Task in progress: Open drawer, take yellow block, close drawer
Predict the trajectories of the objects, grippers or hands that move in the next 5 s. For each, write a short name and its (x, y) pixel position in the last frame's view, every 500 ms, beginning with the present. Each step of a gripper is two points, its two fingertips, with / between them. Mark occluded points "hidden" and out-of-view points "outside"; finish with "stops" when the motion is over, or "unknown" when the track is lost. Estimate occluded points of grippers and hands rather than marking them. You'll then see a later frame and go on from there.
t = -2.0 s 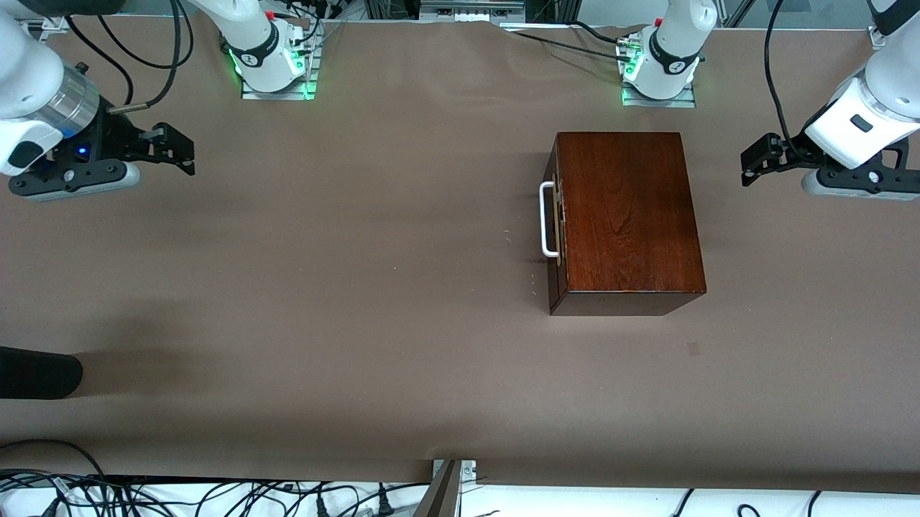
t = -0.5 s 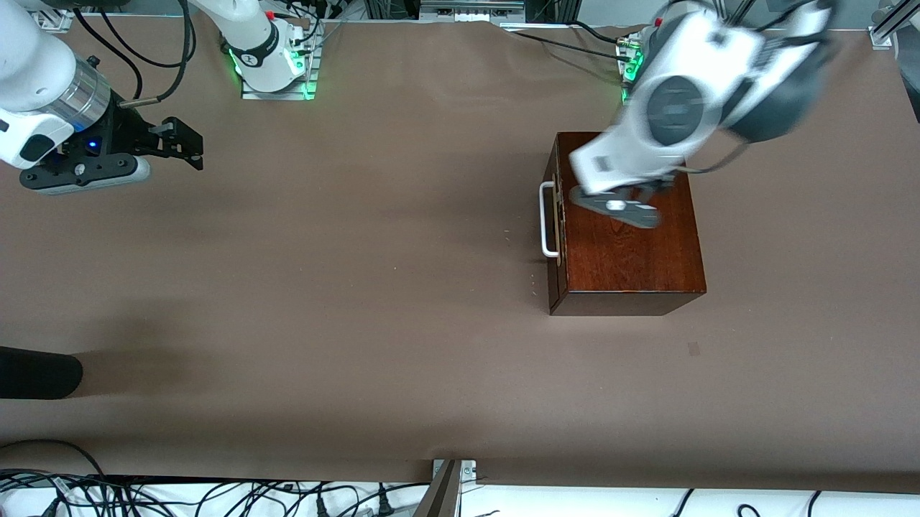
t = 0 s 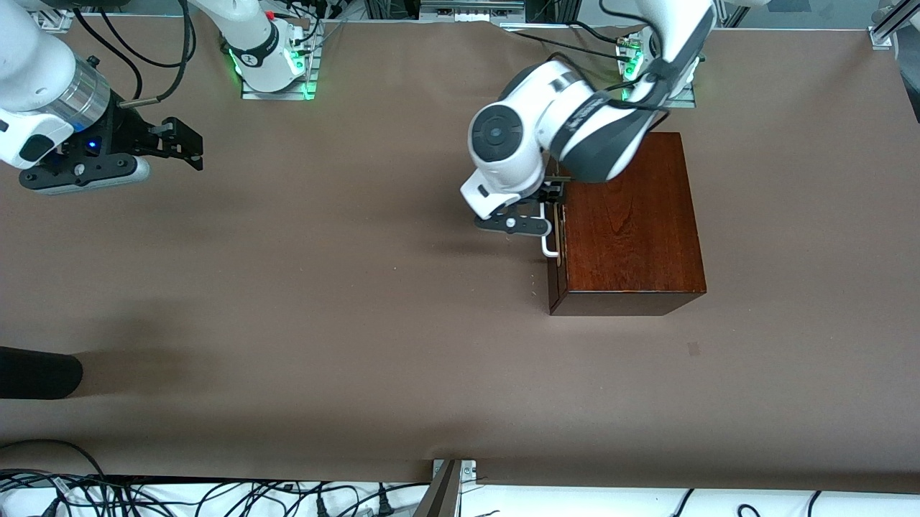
wooden drawer with white handle: (611, 220) (611, 220) (611, 220) (598, 220) (580, 220) (568, 220) (558, 220) stops
yellow block: hidden hidden hidden hidden (548, 202) (536, 201) (526, 200) stops
robot's left gripper: (506, 196)/(550, 200) (507, 212)/(548, 213) (507, 219)/(546, 218) (497, 221)/(536, 218) (466, 222)/(505, 221) (450, 216)/(490, 216) (463, 207)/(506, 203) (610, 225)/(668, 224) (732, 228)/(791, 228) (745, 183)/(804, 188) (744, 181)/(802, 186)
robot's right gripper: (140, 175)/(197, 166) (140, 175)/(198, 166) (140, 178)/(198, 170) (142, 181)/(200, 172) (143, 183)/(201, 173) (161, 193)/(217, 184) (214, 202)/(265, 186) (282, 185)/(327, 156) (430, 186)/(457, 148) (512, 199)/(521, 163) (524, 211)/(528, 175)

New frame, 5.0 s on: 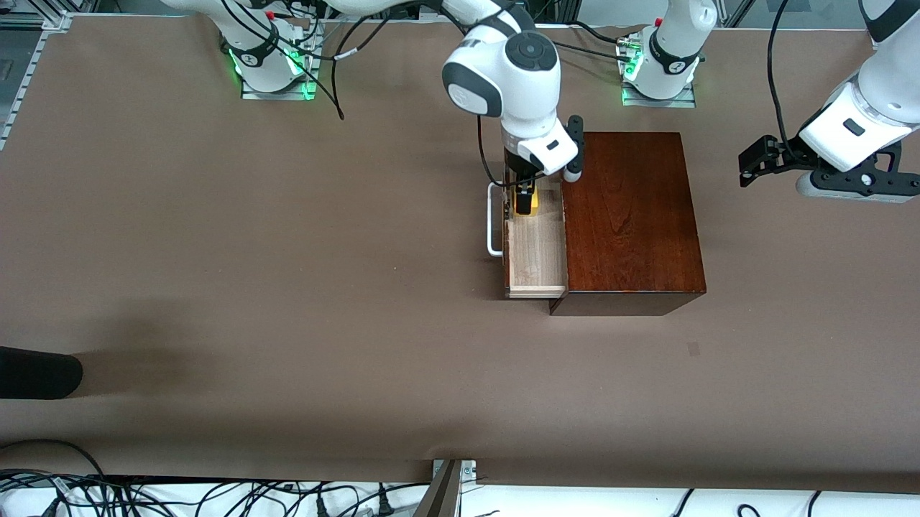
wooden drawer with white handle: (558, 220) (558, 220) (558, 220) (558, 220) (558, 220) (558, 220) (558, 220) (558, 220) (571, 220) (600, 220) (605, 220)
yellow block: (526, 200) (527, 201) (527, 202) (528, 202) (439, 238) (343, 267) (214, 264) (214, 263) (234, 259) (257, 257) (268, 256)
robot's left gripper: (744, 181)/(802, 185) (743, 175)/(801, 180) (744, 176)/(803, 181) (744, 175)/(803, 181) (718, 166)/(776, 178) (646, 143)/(679, 184) (516, 137)/(527, 182) (474, 183)/(472, 224) (492, 201)/(487, 239) (533, 204)/(530, 244) (538, 205)/(536, 246)
robot's right gripper: (524, 212)/(527, 176) (521, 217)/(523, 181) (523, 219)/(523, 188) (525, 212)/(526, 191) (467, 224)/(477, 200) (320, 278)/(346, 256) (195, 267)/(225, 253) (191, 263)/(217, 256) (223, 257)/(247, 253) (251, 255)/(273, 254) (260, 256)/(282, 255)

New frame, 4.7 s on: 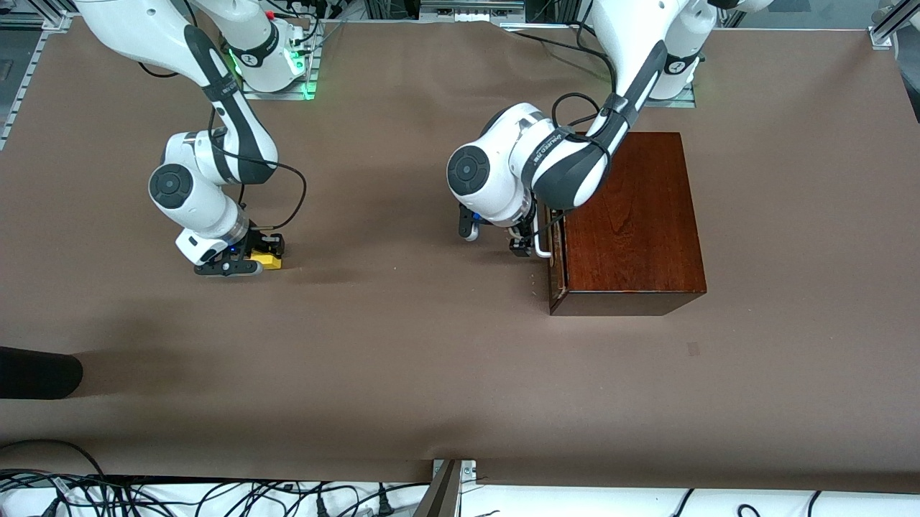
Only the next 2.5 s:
robot's left gripper: (534, 205)/(531, 245) (545, 203)/(544, 245) (590, 210)/(602, 257) (686, 221)/(727, 265) (750, 195)/(811, 216) (763, 169)/(821, 174)
robot's right gripper: (255, 256)/(277, 255) (252, 258)/(284, 256) (205, 256)/(248, 252) (150, 220)/(202, 212) (134, 203)/(189, 192) (134, 195)/(189, 184)

